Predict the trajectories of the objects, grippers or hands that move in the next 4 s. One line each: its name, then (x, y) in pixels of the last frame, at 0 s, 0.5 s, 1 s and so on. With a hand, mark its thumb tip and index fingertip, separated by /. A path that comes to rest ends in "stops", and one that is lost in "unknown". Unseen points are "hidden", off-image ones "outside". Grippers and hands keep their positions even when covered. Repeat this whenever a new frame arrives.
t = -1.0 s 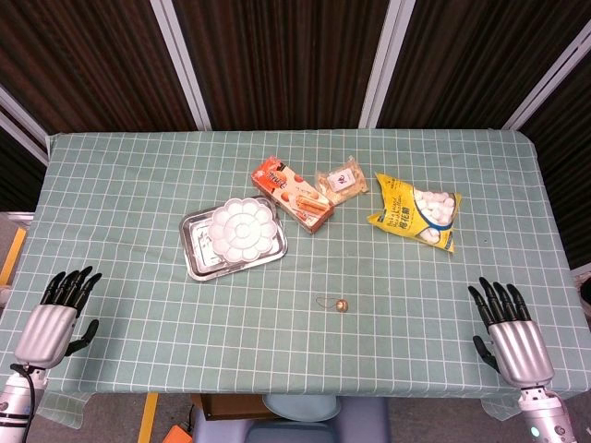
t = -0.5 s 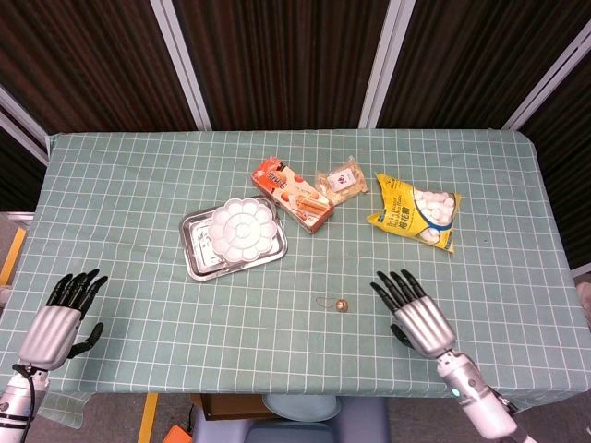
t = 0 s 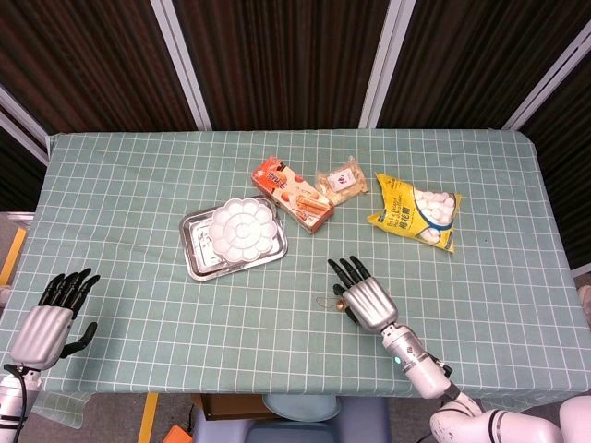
small golden bell with string loop: (341, 305) (341, 305) (340, 305) (338, 305) (340, 301) (350, 293) (345, 296) (337, 307) (336, 309)
right robot hand: (346, 308)/(336, 291) (345, 306)/(338, 294) (342, 305)/(336, 296) (339, 304)/(334, 294) (341, 299)/(337, 290) (351, 293)/(348, 285) (348, 297)/(344, 289) (339, 306)/(335, 298) (345, 309)/(327, 279)

